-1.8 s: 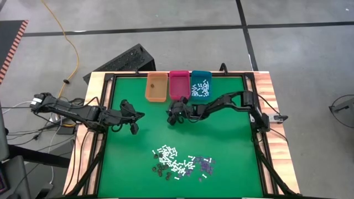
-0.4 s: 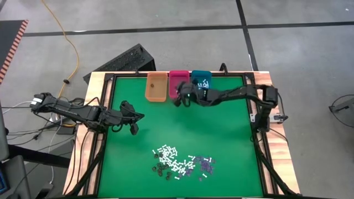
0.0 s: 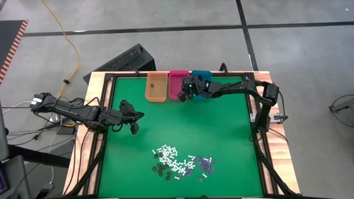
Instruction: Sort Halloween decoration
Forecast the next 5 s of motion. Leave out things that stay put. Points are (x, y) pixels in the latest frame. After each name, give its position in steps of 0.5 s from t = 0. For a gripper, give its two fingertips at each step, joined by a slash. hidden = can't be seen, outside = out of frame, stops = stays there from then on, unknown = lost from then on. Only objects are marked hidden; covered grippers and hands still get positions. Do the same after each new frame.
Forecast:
robot's right gripper: (181, 87)/(183, 85) (180, 92)/(182, 87) (200, 132)/(202, 128) (212, 154)/(213, 150) (212, 163)/(215, 157) (214, 164)/(217, 156) (214, 161)/(216, 155) (214, 157)/(215, 157) (216, 155)/(216, 155) (210, 144)/(210, 144) (189, 113)/(189, 113)

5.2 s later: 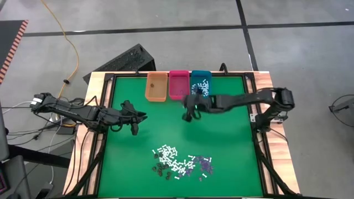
robot's right gripper: (182, 101)/(182, 101) (183, 90)/(185, 87) (197, 116)/(200, 113) (203, 146)/(207, 143) (201, 157)/(205, 154) (200, 158)/(205, 155) (201, 156)/(204, 155) (201, 154)/(202, 154) (193, 139)/(193, 139) (196, 153)/(200, 147) (198, 153)/(202, 148)

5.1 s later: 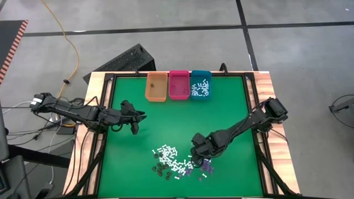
robot's right gripper: (198, 153)/(202, 148) (200, 154)/(203, 151) (198, 151)/(198, 151) (187, 124)/(187, 124) (188, 89)/(188, 89) (186, 99)/(188, 97) (199, 153)/(200, 148) (197, 158)/(199, 151) (197, 159)/(199, 152) (198, 162)/(198, 156) (198, 158)/(199, 157)

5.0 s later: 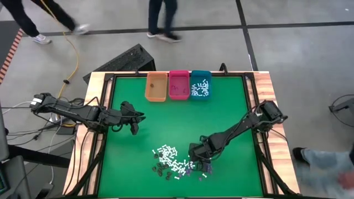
robot's right gripper: (198, 159)/(199, 157) (197, 155)/(197, 155) (189, 139)/(189, 139) (182, 96)/(182, 96) (184, 84)/(186, 81) (197, 125)/(199, 121) (201, 157)/(204, 152) (200, 158)/(204, 153) (200, 164)/(204, 159) (202, 159)/(202, 159) (193, 145)/(193, 145)

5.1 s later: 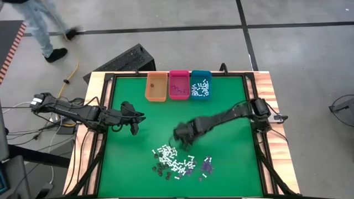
robot's right gripper: (188, 135)/(188, 135) (182, 90)/(182, 90) (183, 92)/(186, 88) (205, 143)/(207, 138) (208, 155)/(213, 151) (210, 156)/(215, 152) (207, 160)/(211, 157) (208, 154)/(208, 154) (202, 146)/(203, 146) (205, 151)/(207, 146) (206, 151)/(207, 142)

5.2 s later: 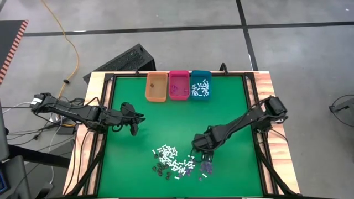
robot's left gripper: (144, 115)/(145, 118) (144, 114)/(145, 117) (144, 113)/(145, 116) (144, 113)/(145, 116) (144, 113)/(145, 115) (143, 110)/(145, 112) (144, 112)/(145, 114) (143, 110)/(145, 112) (142, 107)/(144, 109) stops
robot's right gripper: (206, 151)/(208, 143) (205, 148)/(207, 142) (205, 144)/(205, 144) (191, 121)/(191, 121) (181, 88)/(182, 87) (174, 85)/(176, 82) (215, 100)/(214, 96) (218, 131)/(216, 127) (211, 152)/(211, 148) (203, 159)/(204, 153) (202, 160)/(202, 154)

